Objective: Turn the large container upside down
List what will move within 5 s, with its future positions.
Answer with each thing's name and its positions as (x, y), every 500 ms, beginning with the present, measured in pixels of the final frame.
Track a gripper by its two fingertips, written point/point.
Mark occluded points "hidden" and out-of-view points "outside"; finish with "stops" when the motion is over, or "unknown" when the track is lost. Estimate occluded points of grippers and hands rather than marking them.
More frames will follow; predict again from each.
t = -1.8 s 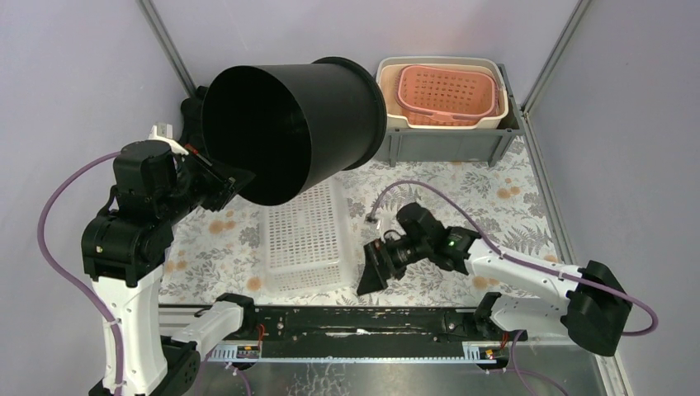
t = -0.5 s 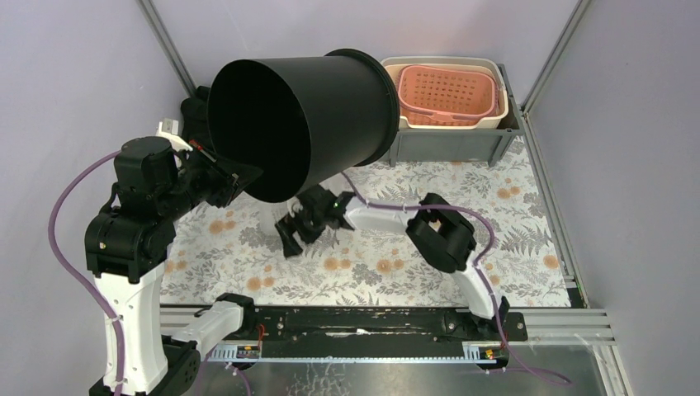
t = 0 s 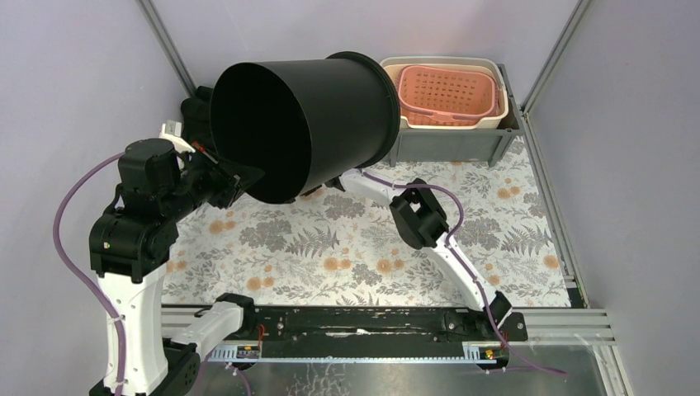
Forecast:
large black bucket: (306, 124) (305, 125) (307, 125) (317, 145) (327, 174) (355, 211) (374, 213) (378, 212) stops
robot's left gripper: (260, 171)/(260, 171) (258, 172)/(258, 172) (260, 171)/(260, 171) (273, 177)/(273, 177) (282, 203)/(282, 203) (306, 218)/(306, 218) (327, 211)/(327, 211) (329, 208)/(349, 207) (344, 176)/(370, 173) (391, 192)/(419, 190) (406, 196)/(433, 192)
robot's right gripper: (280, 201)/(299, 191) (279, 203)/(294, 198) (314, 232)/(326, 224) (355, 275)/(370, 269) (372, 279)/(378, 267) (376, 239)/(389, 224) (389, 232)/(406, 216) (393, 237)/(410, 220) (395, 237)/(413, 220) (413, 213)/(439, 202) (421, 215)/(449, 205)

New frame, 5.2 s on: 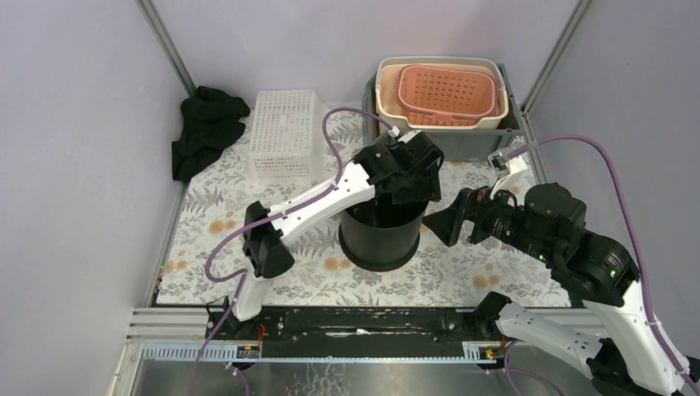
robot's left gripper: (409, 197)/(432, 193) (414, 192)/(414, 192) (412, 176)/(412, 176) (388, 175)/(388, 175) (360, 185)/(360, 185) (344, 196)/(346, 194) (343, 202)/(346, 198) (338, 204)/(343, 200) (332, 204)/(338, 200) stops
robot's right gripper: (422, 216)/(450, 206) (422, 219)/(450, 209) (421, 220)/(449, 210) (417, 217)/(446, 207) (406, 218)/(434, 208) (397, 221)/(425, 211) (393, 215)/(423, 207) (408, 193)/(442, 189) (417, 185)/(444, 185) (419, 186)/(440, 186) (420, 180)/(424, 180)

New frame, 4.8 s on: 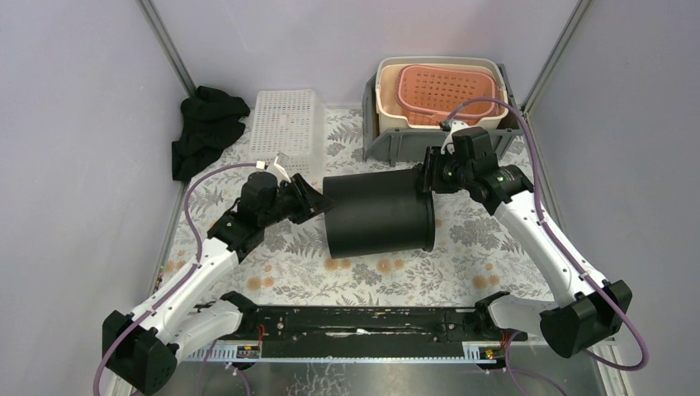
large black bucket: (380, 213) (389, 211) (403, 206) (435, 191) (426, 187) (416, 188) (406, 192) stops
robot's left gripper: (328, 205)/(334, 201) (330, 206)/(336, 202) (349, 204)/(355, 200) (360, 229)/(367, 226) (354, 232)/(361, 230) (333, 223)/(340, 220) (318, 227)/(326, 224) (317, 230)/(324, 226) (308, 230)/(333, 220) stops
robot's right gripper: (417, 182)/(429, 182) (423, 184)/(426, 184) (439, 175)/(443, 175) (440, 168)/(442, 167) (422, 161)/(424, 161) (403, 162)/(404, 161) (377, 188)/(378, 187) (376, 196)/(391, 193) (422, 163)/(446, 161) (460, 154)/(484, 159) (441, 164)/(456, 168)

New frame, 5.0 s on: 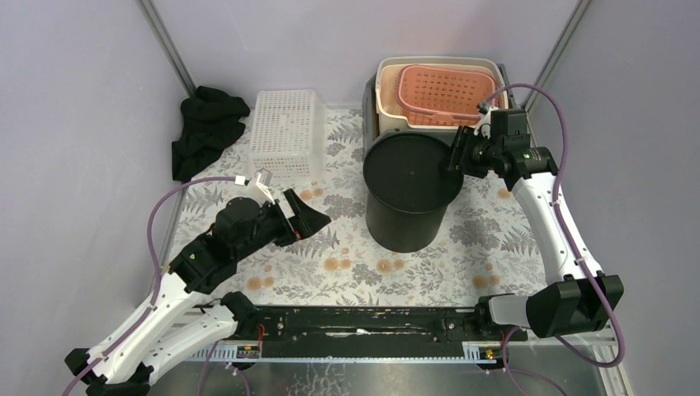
large black bucket: (410, 190) (388, 195) (361, 205) (334, 213) (310, 217) (295, 219) (280, 220) (263, 220) (273, 216) (279, 209) (245, 189)
robot's left gripper: (307, 226)/(330, 219) (307, 227)/(330, 219) (307, 222)/(329, 214) (295, 222)/(318, 214) (279, 227)/(304, 218) (253, 243)/(280, 229) (245, 251)/(271, 233) (240, 253)/(268, 234) (244, 252)/(273, 235) (257, 238)/(289, 225) (255, 236)/(287, 225)
robot's right gripper: (440, 164)/(455, 168) (428, 171)/(433, 173) (403, 185)/(407, 186) (375, 189)/(379, 189) (341, 169)/(344, 169) (326, 180)/(328, 180) (312, 184)/(314, 184) (284, 178)/(295, 179) (313, 191)/(337, 187) (310, 240)/(329, 238) (270, 223)/(289, 225)

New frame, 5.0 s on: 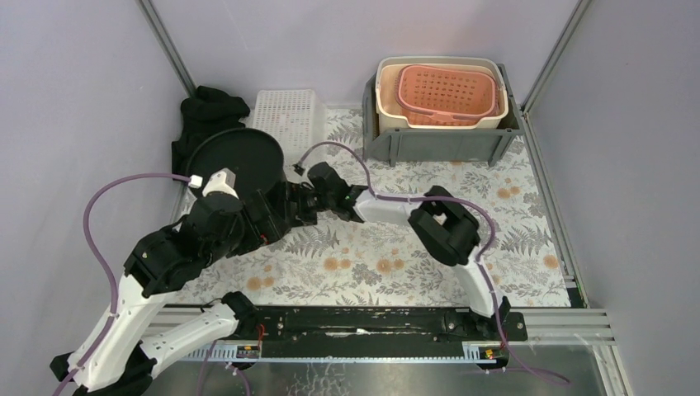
large black bucket: (245, 189) (214, 181) (192, 175) (191, 174) (191, 174) (191, 173) (190, 171) (185, 150) (194, 127) (201, 125) (205, 125)
white perforated basket: (285, 133) (285, 133) (287, 134) (293, 135) (303, 141) stops
robot's left gripper: (255, 236)/(287, 225) (252, 237)/(283, 225) (247, 243)/(278, 230) (251, 254)/(283, 241) (256, 239)/(287, 223) (230, 229)/(254, 207) (212, 224)/(230, 197) (206, 198)/(221, 174) (220, 165)/(236, 145) (234, 171)/(256, 151) (281, 181)/(308, 167)
robot's right gripper: (270, 222)/(288, 225) (238, 197)/(255, 203) (257, 196)/(274, 201) (275, 177)/(294, 185) (312, 148)/(331, 154) (327, 161)/(347, 160) (332, 178)/(353, 178) (336, 184)/(356, 182) (338, 186)/(360, 185) (352, 168)/(376, 166) (397, 112)/(424, 116)

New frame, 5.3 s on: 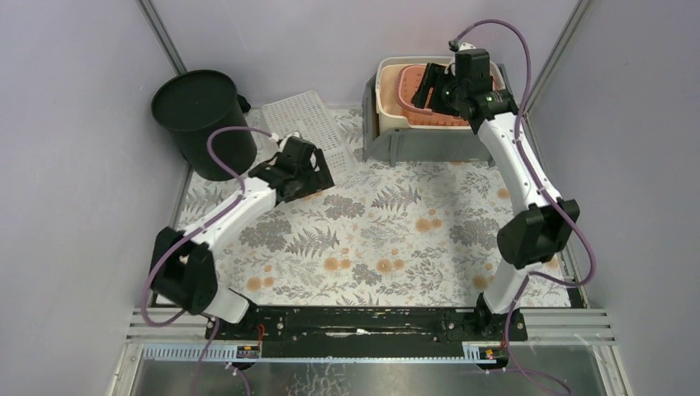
pink perforated basket: (446, 96) (446, 96) (446, 96) (446, 96) (446, 96) (446, 96) (447, 96) (448, 96) (444, 89) (415, 59) (402, 82)
robot's left gripper: (300, 192)/(327, 181) (304, 183)/(327, 174) (277, 184)/(298, 172) (277, 190)/(300, 176) (285, 189)/(309, 176) (285, 188)/(309, 174) (285, 190)/(309, 177) (285, 191)/(309, 177) (282, 188)/(307, 175) (278, 187)/(304, 173) (273, 189)/(299, 175)
robot's right gripper: (413, 100)/(435, 104) (418, 100)/(439, 102) (417, 109)/(439, 111) (417, 114)/(438, 114) (414, 114)/(437, 115) (404, 88)/(426, 89) (388, 99)/(409, 99) (397, 105)/(403, 104) (400, 96)/(406, 95) (416, 34)/(424, 33) (417, 68)/(422, 67)

